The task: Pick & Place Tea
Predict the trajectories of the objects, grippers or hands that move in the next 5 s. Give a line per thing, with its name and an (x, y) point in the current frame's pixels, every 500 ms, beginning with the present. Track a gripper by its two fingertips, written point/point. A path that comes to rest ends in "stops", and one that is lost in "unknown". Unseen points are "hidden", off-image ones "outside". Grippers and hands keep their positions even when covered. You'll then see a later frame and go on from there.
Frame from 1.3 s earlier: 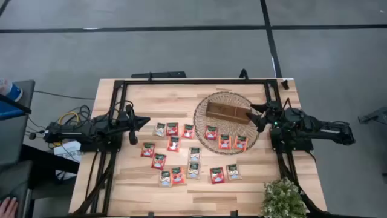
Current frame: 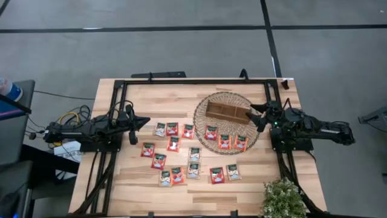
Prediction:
robot's right gripper: (245, 113)/(250, 106) (245, 113)/(250, 106) (245, 113)/(250, 106) (245, 113)/(250, 106) (245, 113)/(250, 105) (247, 110)/(250, 103) (250, 107)/(254, 98) (245, 113)/(251, 103) (244, 119)/(249, 108) (241, 118)/(246, 107) (241, 119)/(245, 107)

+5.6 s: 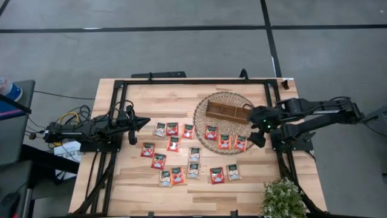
robot's right gripper: (248, 140)/(251, 129) (242, 140)/(254, 138) (240, 141)/(253, 141) (236, 140)/(250, 141) (236, 139)/(249, 140) (233, 137)/(246, 138) (234, 138)/(247, 140) stops

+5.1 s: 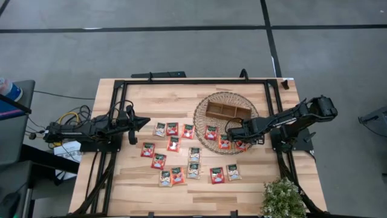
robot's right gripper: (237, 139)/(246, 141) (239, 140)/(244, 140) (240, 139)/(242, 139) (240, 139)/(240, 139) (240, 139)/(240, 139) (238, 138)/(238, 138) (236, 135)/(236, 135) (235, 129)/(235, 129) (244, 117)/(244, 117) (247, 110)/(247, 110) (244, 107)/(244, 107)

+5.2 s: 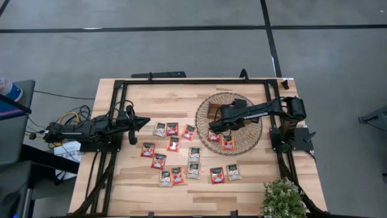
robot's right gripper: (244, 108)/(244, 108) (244, 104)/(244, 104) (246, 104)/(246, 104) (246, 107)/(246, 107) (245, 106)/(245, 106) (242, 108)/(242, 108) (241, 108)/(241, 108) (239, 108)/(242, 109) (241, 107)/(245, 108) (236, 102)/(241, 103) (233, 138)/(237, 138)

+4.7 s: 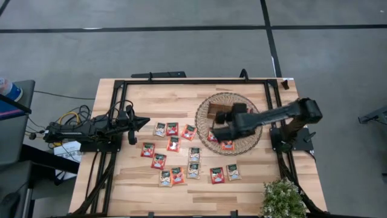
robot's right gripper: (232, 112)/(236, 112) (234, 145)/(238, 144) (234, 145)/(239, 144) (225, 144)/(238, 143) (224, 145)/(237, 143) (230, 144)/(242, 141) (226, 144)/(237, 143) (226, 144)/(238, 143) (224, 145)/(235, 144) (226, 145)/(235, 144) (230, 145)/(235, 145)

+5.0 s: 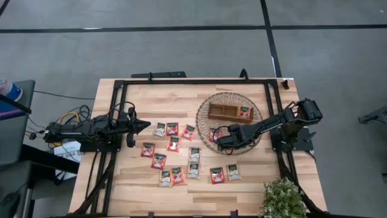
robot's right gripper: (230, 145)/(235, 145) (231, 145)/(235, 145) (235, 143)/(239, 142) (236, 141)/(240, 141) (231, 143)/(240, 143) (232, 143)/(240, 143) (234, 144)/(238, 144) (236, 144)/(238, 144) (240, 144)/(240, 144) (241, 139)/(241, 139) (248, 120)/(248, 120)

